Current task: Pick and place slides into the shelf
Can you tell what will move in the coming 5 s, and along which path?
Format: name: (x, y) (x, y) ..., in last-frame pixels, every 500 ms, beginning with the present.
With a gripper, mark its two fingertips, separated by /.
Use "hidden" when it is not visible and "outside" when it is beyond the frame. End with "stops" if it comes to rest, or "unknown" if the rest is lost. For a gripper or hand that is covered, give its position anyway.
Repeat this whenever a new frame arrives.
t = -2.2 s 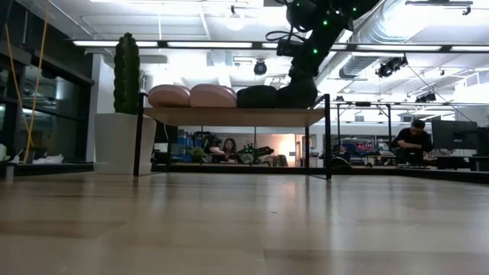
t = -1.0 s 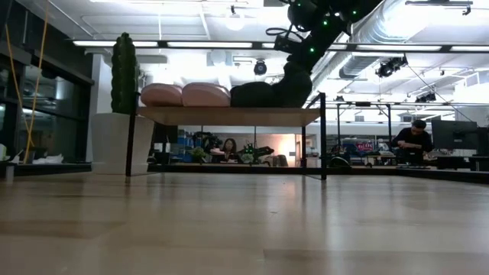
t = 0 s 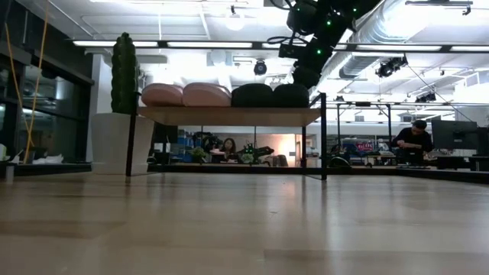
robot's right gripper: (291, 102)/(291, 102) (292, 104)/(292, 104) (293, 106)/(294, 103) (295, 95)/(295, 93) (299, 90)/(299, 88) (306, 46)/(306, 47) outside outside outside outside outside

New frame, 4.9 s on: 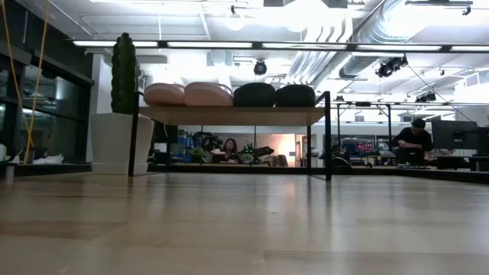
robot's left gripper: outside outside outside outside outside outside outside (127, 23)/(127, 23) (128, 29)/(128, 29) (129, 49)/(128, 49) (128, 50)/(128, 50)
robot's right gripper: outside outside outside outside outside outside outside outside outside (383, 19)/(383, 19) (371, 56)/(371, 56)

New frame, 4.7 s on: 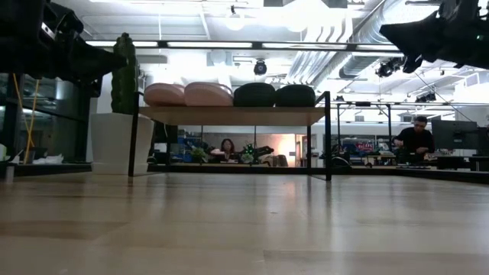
robot's left gripper: (128, 50)/(128, 50) (128, 50)/(128, 50) (128, 50)/(128, 50) (128, 50)/(128, 50) (124, 48)/(124, 48) (117, 45)/(117, 45) (121, 54)/(121, 54) stops
robot's right gripper: (379, 29)/(379, 29) (370, 61)/(370, 61) (372, 78)/(372, 78) (378, 74)/(378, 74) stops

